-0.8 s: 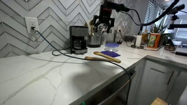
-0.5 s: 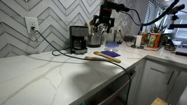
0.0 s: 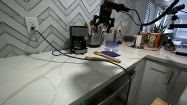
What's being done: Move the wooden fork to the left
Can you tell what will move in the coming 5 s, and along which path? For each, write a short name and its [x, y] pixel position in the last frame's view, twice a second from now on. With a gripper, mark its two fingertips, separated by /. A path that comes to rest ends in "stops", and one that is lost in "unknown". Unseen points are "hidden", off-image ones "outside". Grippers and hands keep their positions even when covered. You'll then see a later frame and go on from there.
wooden fork: [107, 57] [107, 57] [107, 57] [107, 57] [107, 57] [107, 57] [107, 57] [107, 57] [107, 57] [107, 55] [105, 50]
purple plastic lid: [110, 54] [110, 54] [110, 54] [110, 54] [110, 54] [110, 54] [110, 54] [110, 54] [113, 54] [115, 54] [115, 54]
gripper: [107, 33]/[96, 33] [108, 35]/[98, 35] [115, 41]/[106, 43] [119, 48]/[111, 51] [119, 49]/[111, 52] [118, 50]/[110, 53] [116, 54]/[109, 57] [115, 56]/[108, 59] [113, 58]/[109, 59] [112, 58]/[110, 59] [111, 52]/[109, 53]

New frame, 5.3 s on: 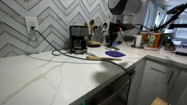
wooden fork: [103, 45] [98, 42] [82, 40] [66, 39] [63, 39] [35, 46] [30, 55] [26, 65] [22, 75] [23, 76] [23, 76]
gripper: [110, 46]/[108, 47] [109, 42]/[109, 43] [95, 40]/[95, 42] [84, 40]/[84, 42] [82, 40]/[81, 42] [60, 45]/[59, 48] [45, 57]/[43, 60] [42, 67]/[41, 70] [42, 68]/[42, 71] [40, 61]/[40, 69] [49, 42]/[50, 48]

